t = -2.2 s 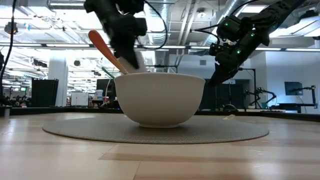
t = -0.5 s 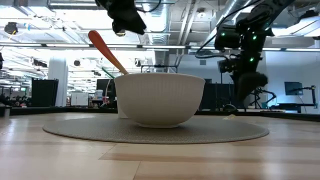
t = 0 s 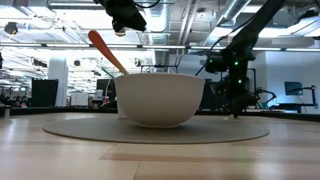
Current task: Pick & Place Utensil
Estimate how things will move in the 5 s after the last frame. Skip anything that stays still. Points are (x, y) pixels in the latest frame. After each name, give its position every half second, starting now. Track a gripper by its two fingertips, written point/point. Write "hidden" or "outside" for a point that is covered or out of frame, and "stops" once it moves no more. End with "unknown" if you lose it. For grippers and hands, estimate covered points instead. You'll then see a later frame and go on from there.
yellow straw: (229, 117) (225, 116) (224, 93) (190, 54) (156, 26) (148, 37) (151, 53) (154, 60) (156, 62) stops
robot's left gripper: (145, 29)/(145, 24) (140, 43)/(140, 39) (141, 42)/(141, 38) (143, 20)/(143, 16) outside outside (133, 4)/(133, 4) (129, 1)/(129, 1) (103, 3)/(103, 3) outside (79, 13)/(79, 12)
robot's right gripper: (234, 116)/(230, 111) (232, 121)/(231, 120) (221, 93)/(221, 93) (195, 26)/(195, 26) (161, 16)/(161, 17) (147, 49)/(147, 49) (143, 45)/(144, 48) outside/(171, 3) outside (257, 8)/(253, 13) (250, 32)/(247, 36)

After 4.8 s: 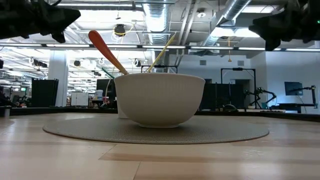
robot's left gripper: (79, 13)/(79, 13) (79, 13)/(79, 13) (82, 18)/(82, 18) (85, 26)/(85, 26) (87, 32)/(87, 31) stops
robot's right gripper: (252, 22)/(249, 27) (249, 43)/(245, 47) (249, 44)/(245, 48) stops

